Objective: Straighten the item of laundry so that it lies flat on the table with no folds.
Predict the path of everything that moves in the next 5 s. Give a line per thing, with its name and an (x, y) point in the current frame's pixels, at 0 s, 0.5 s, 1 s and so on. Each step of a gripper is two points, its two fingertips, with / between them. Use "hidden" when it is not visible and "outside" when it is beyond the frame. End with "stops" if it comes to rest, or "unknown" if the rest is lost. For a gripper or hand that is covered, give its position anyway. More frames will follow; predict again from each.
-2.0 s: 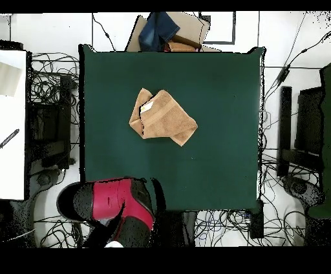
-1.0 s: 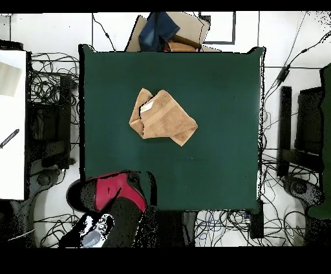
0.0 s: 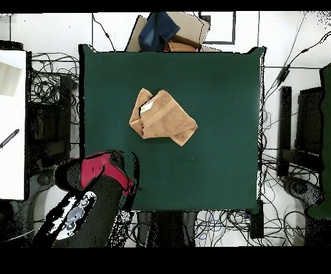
gripper: (132, 186)/(140, 188) (131, 182)/(139, 183) (130, 178)/(138, 180) (129, 174)/(136, 175) (127, 170)/(135, 171) stops

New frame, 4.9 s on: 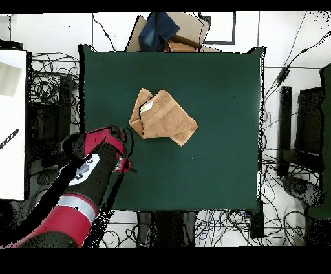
gripper: (127, 169)/(134, 170) (126, 168)/(134, 170) (124, 165)/(131, 166) (121, 161)/(128, 162) (120, 150)/(127, 151) (123, 145)/(130, 146) (124, 147)/(131, 148) (121, 148)/(128, 149) (118, 137)/(126, 137) (117, 123)/(124, 123) (123, 120)/(130, 120)

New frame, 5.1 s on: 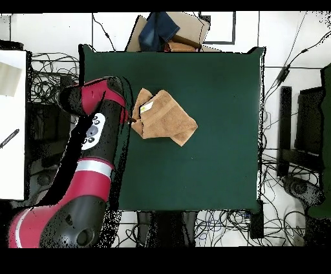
gripper: (124, 119)/(132, 120) (128, 122)/(135, 123) (122, 139)/(130, 141) (118, 143)/(126, 145) (124, 141)/(132, 143) (128, 147)/(136, 148) (127, 145)/(135, 146) (126, 134)/(133, 135) (128, 130)/(136, 130) (126, 128)/(133, 129) (119, 122)/(126, 122)

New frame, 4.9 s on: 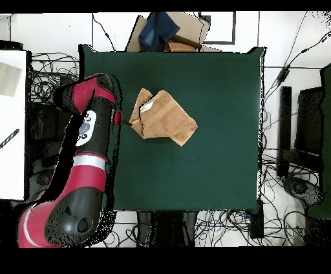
gripper: (120, 123)/(127, 123) (117, 116)/(125, 116) (126, 112)/(133, 112) (132, 107)/(139, 108) (132, 107)/(139, 108) (131, 106)/(138, 107) (127, 104)/(135, 105) (125, 101)/(134, 102) (131, 103)/(139, 104) (136, 103)/(143, 104) (136, 103)/(144, 104)

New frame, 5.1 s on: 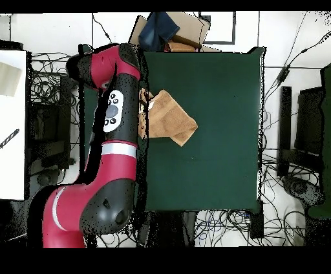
gripper: (136, 102)/(144, 103) (137, 99)/(145, 100) (137, 97)/(145, 98) (139, 100)/(147, 101) (142, 101)/(150, 102) (142, 97)/(150, 98) (142, 97)/(150, 98) (141, 96)/(149, 97) (138, 90)/(146, 91) (136, 88)/(144, 89) (139, 87)/(147, 88)

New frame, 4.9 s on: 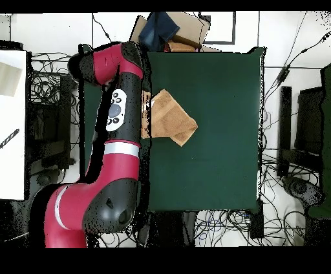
gripper: (137, 88)/(145, 89) (143, 89)/(151, 90) (147, 93)/(155, 94) (147, 93)/(155, 94) (146, 91)/(154, 92) (145, 85)/(153, 86) (145, 81)/(153, 81) (153, 79)/(161, 79) (152, 82)/(161, 81) (150, 83)/(158, 83) (149, 80)/(158, 80)

